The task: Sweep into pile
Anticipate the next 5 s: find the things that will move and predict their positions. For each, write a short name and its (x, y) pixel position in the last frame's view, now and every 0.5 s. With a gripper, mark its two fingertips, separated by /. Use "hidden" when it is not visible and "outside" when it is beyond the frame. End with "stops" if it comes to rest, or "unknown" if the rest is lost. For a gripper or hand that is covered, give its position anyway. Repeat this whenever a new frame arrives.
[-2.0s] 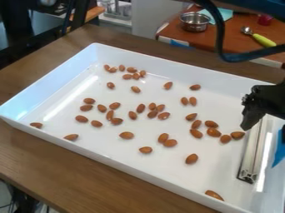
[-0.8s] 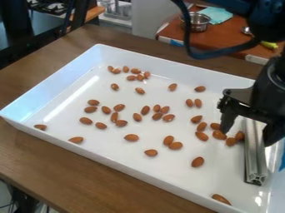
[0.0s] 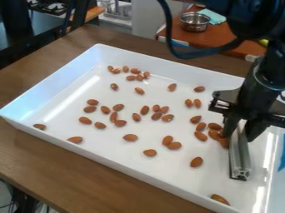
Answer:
silver metal bar: (238, 143) (218, 138) (183, 125) (145, 113) (109, 102) (98, 90) (142, 104) (196, 125) (240, 148) (238, 168) (228, 171)
brown almonds: (150, 113) (144, 112) (136, 110) (123, 106) (106, 102) (96, 100) stops
black robot gripper: (226, 136)/(249, 141) (208, 132)/(230, 138) (176, 119)/(195, 125) (140, 105)/(157, 111) (105, 93)/(120, 100) (93, 80)/(109, 84) (134, 95)/(154, 98) (185, 116)/(208, 119) (226, 139)/(252, 142) (226, 157)/(251, 161) (216, 162)/(240, 167)

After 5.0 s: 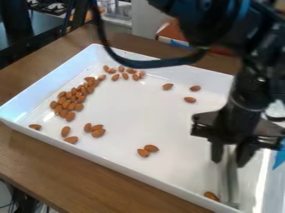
silver metal bar: (228, 171) (176, 151) (144, 138) (117, 127) (88, 114) (93, 99) (140, 96) (198, 97) (226, 104) (221, 108) (190, 100)
brown almonds: (96, 100) (94, 100) (94, 98) (93, 96) (89, 95) (85, 94) stops
black robot gripper: (216, 162)/(240, 167) (169, 144)/(188, 150) (141, 130)/(158, 138) (116, 116)/(131, 126) (86, 100)/(101, 111) (87, 88)/(102, 96) (134, 85)/(153, 88) (192, 89)/(211, 93) (218, 98)/(237, 103) (213, 103)/(232, 107) (183, 94)/(200, 98)

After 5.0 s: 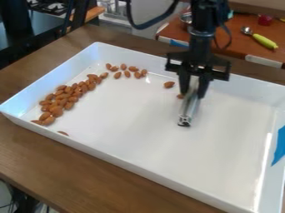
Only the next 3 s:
silver metal bar: (190, 100) (159, 92) (124, 84) (101, 75) (111, 76) (168, 97) (222, 110)
brown almonds: (83, 93) (81, 92) (78, 92) stops
black robot gripper: (183, 94)/(200, 98) (153, 86)/(169, 89) (117, 76)/(132, 78) (93, 67)/(109, 67) (104, 69)/(121, 68) (161, 88)/(180, 90) (212, 105)/(233, 107)

